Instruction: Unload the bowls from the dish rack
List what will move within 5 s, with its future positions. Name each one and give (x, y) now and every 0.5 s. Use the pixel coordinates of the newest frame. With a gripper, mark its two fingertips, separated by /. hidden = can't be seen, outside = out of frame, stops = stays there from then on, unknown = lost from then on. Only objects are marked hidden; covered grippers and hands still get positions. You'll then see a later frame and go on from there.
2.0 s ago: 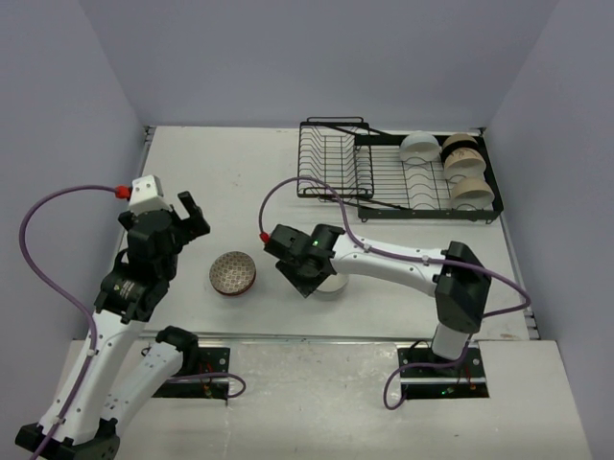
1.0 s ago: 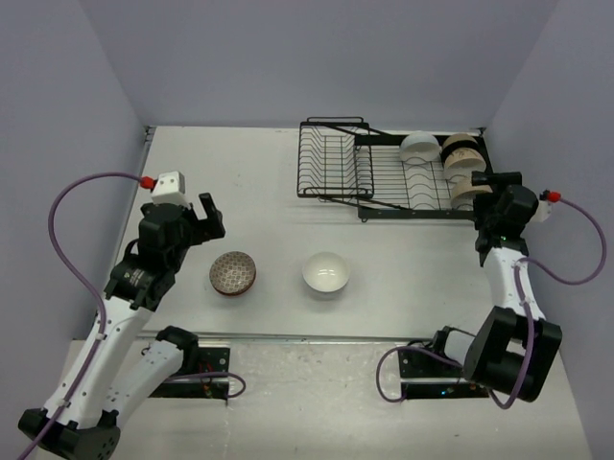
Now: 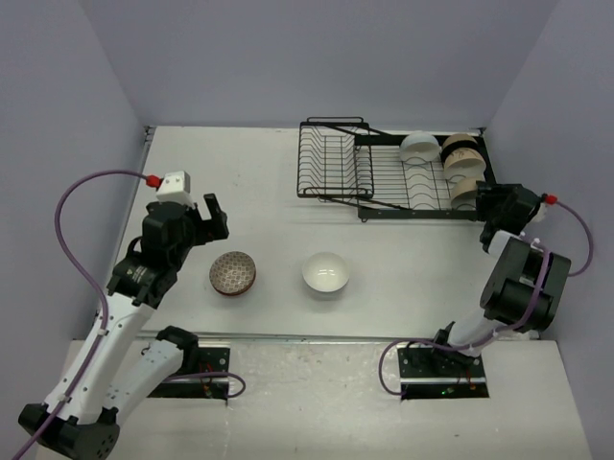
plain beige bowl: (472, 194) (472, 193) (470, 188) (467, 180) (462, 170) (412, 155) (330, 184) hidden (321, 237) (319, 235) (314, 231)
robot's left gripper: (188, 219)/(224, 215) (189, 220)/(226, 215) (191, 220)/(227, 216) (192, 220)/(228, 217) (193, 220)/(229, 217) (192, 220)/(228, 217) (202, 174)/(237, 173) (289, 220)/(316, 230) (290, 232)/(307, 237) (297, 229)/(298, 230) (294, 226)/(294, 226)
robot's right gripper: (479, 183)/(478, 197) (474, 180)/(474, 182) (470, 175)/(470, 175) (467, 170)/(467, 170) (460, 163)/(460, 163) (407, 144)/(407, 144) (315, 236)/(315, 236) (319, 277)/(319, 277) (322, 266)/(322, 265) (315, 261)/(315, 260) (311, 257)/(311, 257)

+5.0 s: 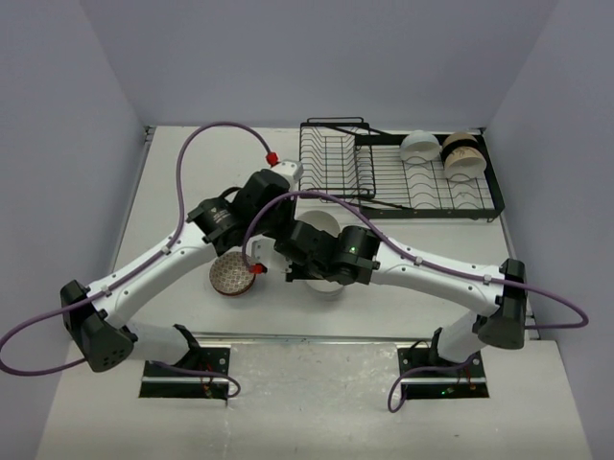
plain beige bowl: (316, 232) (299, 217) (263, 202) (232, 207) (234, 207) stops
robot's left gripper: (295, 227)/(295, 227) (277, 213)/(277, 213) (227, 190)/(227, 190) (213, 216)/(213, 216) (218, 212)/(218, 212) (205, 211)/(229, 192) (138, 161)/(174, 146) (184, 223)/(220, 216) (178, 222)/(215, 214) stops
robot's right gripper: (311, 258)/(311, 257) (301, 249)/(303, 232) (303, 238)/(322, 199) (339, 230)/(374, 205) (346, 224)/(380, 207) (368, 202)/(403, 199) (457, 159)/(474, 186) (473, 153)/(472, 176) (475, 148)/(474, 162) (470, 151)/(470, 159) (461, 148)/(461, 149)

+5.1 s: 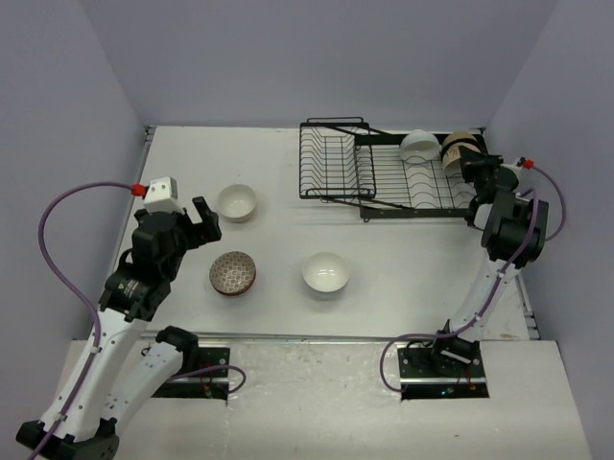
beige bowl with floral motif: (462, 161) (460, 159) (457, 158) (429, 157) (366, 152) (326, 230) (318, 238) (310, 234) (262, 206) (236, 188) (235, 189)
robot's left gripper: (178, 222)/(215, 214) (181, 223)/(218, 216) (183, 223)/(219, 217) (185, 222)/(221, 216) (192, 203)/(228, 198) (244, 177)/(274, 184) (277, 229)/(302, 239) (292, 236)/(293, 236) (244, 212)/(245, 212) (218, 194)/(219, 194) (219, 195)/(219, 195)
robot's right gripper: (461, 148)/(461, 149) (459, 147)/(459, 148) (456, 147)/(456, 148) (450, 147)/(450, 148) (368, 152)/(369, 152) (312, 273)/(312, 271) (315, 266)/(315, 263) (304, 262)/(304, 260) (308, 254)/(319, 214) (334, 253)/(358, 216) (337, 254)/(362, 218)

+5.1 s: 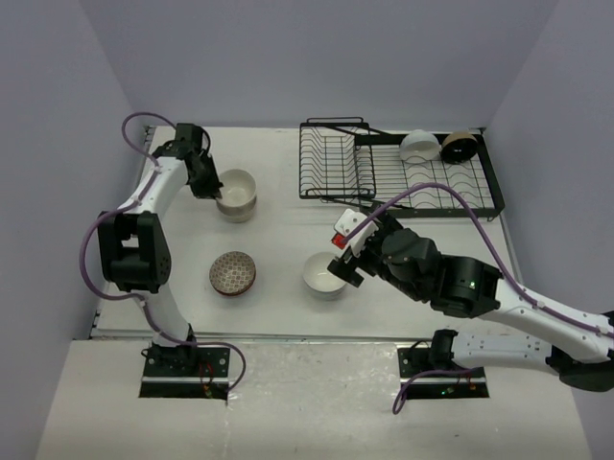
robot's left gripper: (220, 196)/(220, 196) (220, 201)/(223, 200) (217, 189)/(220, 188) (219, 195)/(220, 195) (221, 201)/(221, 201) (194, 176)/(226, 165) (176, 213)/(212, 207) (178, 222)/(215, 216) (181, 222)/(218, 217) (183, 222)/(220, 217) (186, 222)/(223, 218)
robot's right gripper: (337, 254)/(362, 218) (339, 255)/(365, 220) (339, 256)/(365, 221) (339, 256)/(365, 221) (340, 254)/(367, 219) (370, 201)/(409, 190) (454, 147)/(463, 175) (457, 140)/(452, 163) (461, 128)/(459, 141) (460, 133)/(460, 134) (458, 132)/(458, 133)

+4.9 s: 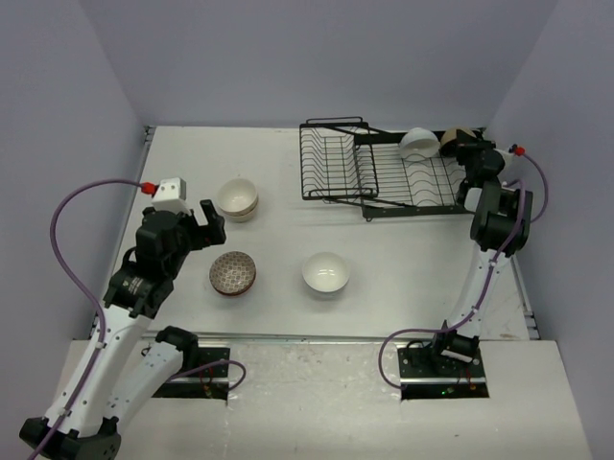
tan bowl with black interior: (459, 143) (458, 141) (458, 139) (461, 132) (464, 117) (437, 112) (331, 169) (326, 253) (331, 250) (328, 242) (278, 201)
robot's left gripper: (186, 222)/(222, 218) (189, 221)/(225, 218) (192, 222)/(228, 220) (193, 221)/(229, 220) (196, 221)/(232, 220) (196, 219)/(231, 219) (205, 162)/(242, 159) (284, 198)/(319, 211) (297, 231)/(315, 240) (310, 234)/(310, 234) (272, 205)/(272, 205)
robot's right gripper: (459, 133)/(459, 133) (457, 133)/(457, 133) (458, 132)/(458, 133) (460, 127)/(460, 127) (469, 105)/(469, 105) (448, 97)/(447, 97) (334, 168)/(334, 167) (322, 291)/(322, 291) (328, 274)/(328, 273) (321, 264)/(321, 264) (317, 249)/(335, 212)

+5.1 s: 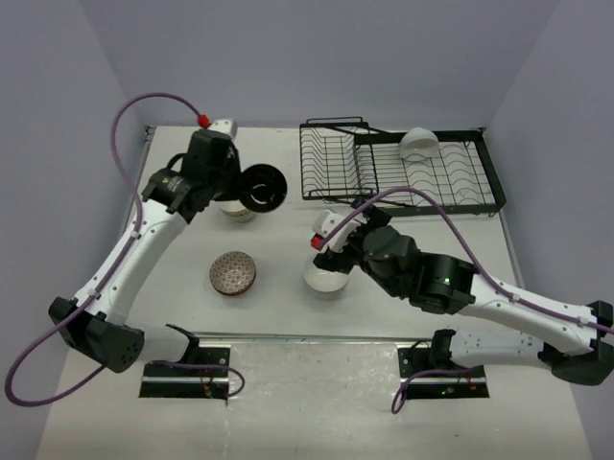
tan bowl with black interior: (262, 188) (228, 182) (235, 189) stops
robot's left gripper: (241, 188)/(241, 187) (211, 190)/(211, 189) (219, 195)/(219, 195) (218, 195)/(223, 192) (192, 185)/(221, 170) (179, 203)/(213, 196) (177, 219)/(213, 213) (180, 220)/(216, 214) stops
robot's right gripper: (330, 239)/(354, 204) (353, 225)/(389, 197) (348, 230)/(382, 201) (347, 231)/(381, 202) (358, 207)/(394, 192) (422, 138)/(434, 160) (428, 131)/(426, 154) (427, 130)/(425, 141) (416, 135)/(415, 137) (419, 136)/(419, 136) (416, 132)/(416, 132)

